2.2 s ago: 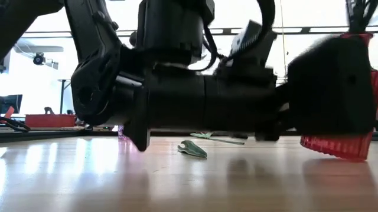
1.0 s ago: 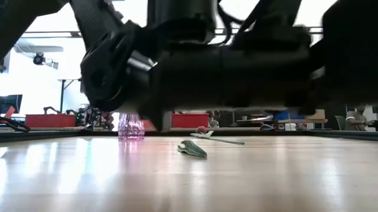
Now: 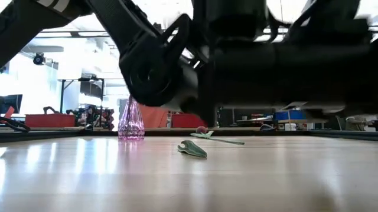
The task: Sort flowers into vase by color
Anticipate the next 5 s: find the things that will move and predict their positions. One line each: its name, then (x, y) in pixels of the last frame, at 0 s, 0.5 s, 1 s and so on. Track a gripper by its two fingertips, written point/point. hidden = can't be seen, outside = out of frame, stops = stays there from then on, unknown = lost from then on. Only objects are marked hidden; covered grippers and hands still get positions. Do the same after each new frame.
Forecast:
bunch of green-stemmed flowers: hidden hidden hidden hidden (363, 19) (362, 19) (363, 19) (357, 19) (353, 19) (361, 17) (363, 16)
robot's left gripper: outside outside outside outside (353, 112)/outside (353, 112)/outside (352, 114)/outside (350, 114)/outside (344, 117)/outside (339, 83)/outside (289, 38)/(337, 24)

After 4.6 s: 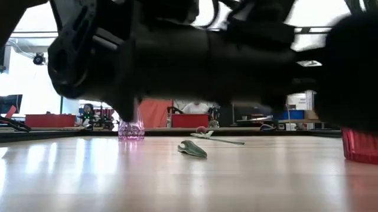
robot's left gripper: (328, 78)/outside (291, 13)/outside outside outside outside outside outside outside outside outside outside

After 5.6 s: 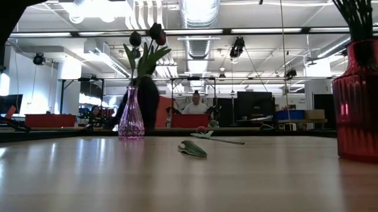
red ribbed glass vase: (361, 104) (353, 104) (340, 106) (330, 107) (331, 107) (331, 107) (330, 107) (327, 106) (321, 104) stops
bunch of green-stemmed flowers: (358, 19) (349, 21) (335, 22) (322, 24) (323, 24) (324, 24) (323, 23) (320, 22) (312, 18) stops

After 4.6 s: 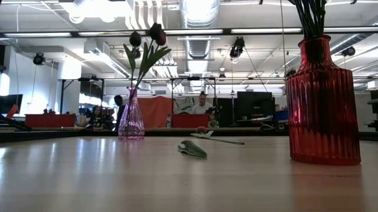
red ribbed glass vase: (321, 104) (321, 104) (321, 104) (319, 104) (318, 104) (318, 104) (317, 104) (311, 105) (311, 105) (306, 105) (306, 105)
bunch of green-stemmed flowers: (311, 18) (311, 18) (311, 18) (309, 18) (309, 18) (309, 18) (308, 18) (303, 19) (303, 19) (299, 19) (298, 19)
robot's right gripper: outside outside/(346, 12) (358, 0)/(350, 26) outside outside outside outside outside outside outside outside

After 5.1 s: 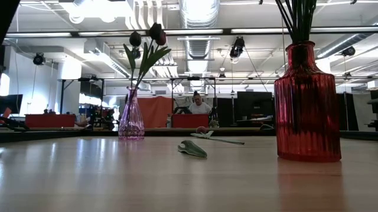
robot's left gripper: outside outside outside outside outside outside outside (111, 22)/(103, 4) (115, 33)/(113, 24) (127, 29)/(126, 25) (120, 12)/outside
robot's right gripper: outside outside outside outside outside outside outside outside outside outside (248, 56)/(265, 63)

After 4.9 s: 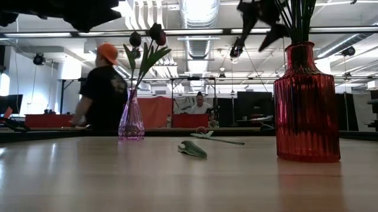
pink tulip with green stem: (211, 136) (211, 136) (211, 136) (211, 136) (211, 136) (210, 136) (208, 136) (212, 115) (227, 63) (242, 12) hidden
robot's left gripper: (122, 14)/(120, 6) outside outside outside outside outside outside outside outside outside outside
robot's right gripper: (243, 39)/(260, 48) (239, 94)/(254, 97) (226, 105)/(236, 109) (219, 112)/(229, 114) (210, 124)/(221, 123) (206, 138)/(217, 136) (202, 145)/(208, 144) (206, 145)/(206, 144) (220, 102)/(220, 102) (247, 23)/(247, 23) outside

